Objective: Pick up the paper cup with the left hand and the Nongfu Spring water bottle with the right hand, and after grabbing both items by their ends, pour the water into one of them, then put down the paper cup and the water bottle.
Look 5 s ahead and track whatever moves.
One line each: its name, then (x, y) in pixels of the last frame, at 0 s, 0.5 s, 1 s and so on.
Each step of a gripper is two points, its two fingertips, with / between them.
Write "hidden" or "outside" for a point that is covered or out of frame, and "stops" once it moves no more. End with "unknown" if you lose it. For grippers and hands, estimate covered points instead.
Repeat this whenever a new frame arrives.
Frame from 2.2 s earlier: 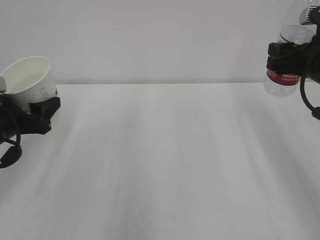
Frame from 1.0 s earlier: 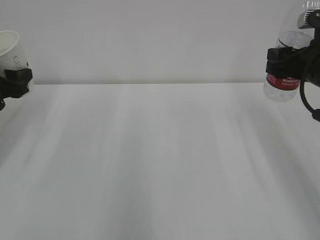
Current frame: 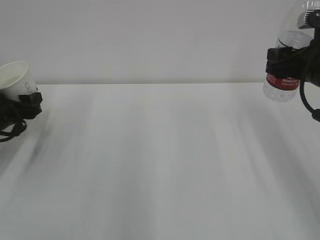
white paper cup: (18, 89) (24, 90) (29, 94) (29, 95) (26, 95) stops
clear water bottle with red label: (292, 49) (292, 50) (292, 50) (292, 50) (289, 55) (289, 53) (290, 52) (290, 48) (291, 47) (290, 47) (288, 48)
robot's left gripper: (13, 99)/(32, 97) (19, 102)/(37, 100) (22, 103)/(40, 101) (20, 103)/(42, 102) (17, 104)/(41, 103) (15, 104)/(41, 102) (10, 104)/(37, 102) outside/(27, 102) outside/(19, 112) outside/(29, 106) outside/(12, 97)
robot's right gripper: (270, 55)/(296, 52) (270, 56)/(295, 52) (270, 57)/(295, 53) (270, 57)/(295, 53) (267, 63)/(292, 59) (268, 58)/(294, 55) (269, 58)/(294, 54) (269, 55)/(294, 51) (269, 53)/(295, 49) (270, 52)/(295, 49) (267, 53)/(292, 49)

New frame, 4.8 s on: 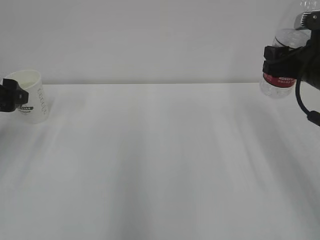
clear water bottle with red label: (289, 47) (287, 50) (284, 58) (280, 65) (274, 68) (268, 66) (262, 74) (258, 80) stops
robot's left gripper: outside/(19, 97) outside/(6, 96) outside outside outside outside outside outside outside stops
robot's right gripper: (268, 53)/(293, 49) (266, 57)/(291, 53) (263, 65)/(287, 61) (260, 73)/(284, 70) (255, 74)/(278, 71) (249, 73)/(271, 70) (244, 83)/(265, 80) (243, 85)/(263, 82) (240, 86)/(266, 83) (243, 71)/(271, 68) (250, 51)/(279, 48)

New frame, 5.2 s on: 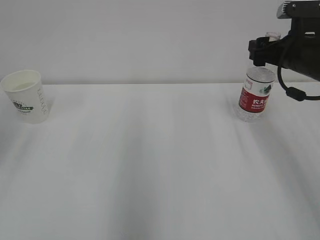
robot's right gripper: (252, 47)/(282, 44) (259, 44)/(290, 41) (267, 45)/(299, 42) (278, 39)/(310, 36) (293, 32)/outside (316, 14)/outside outside outside outside outside outside

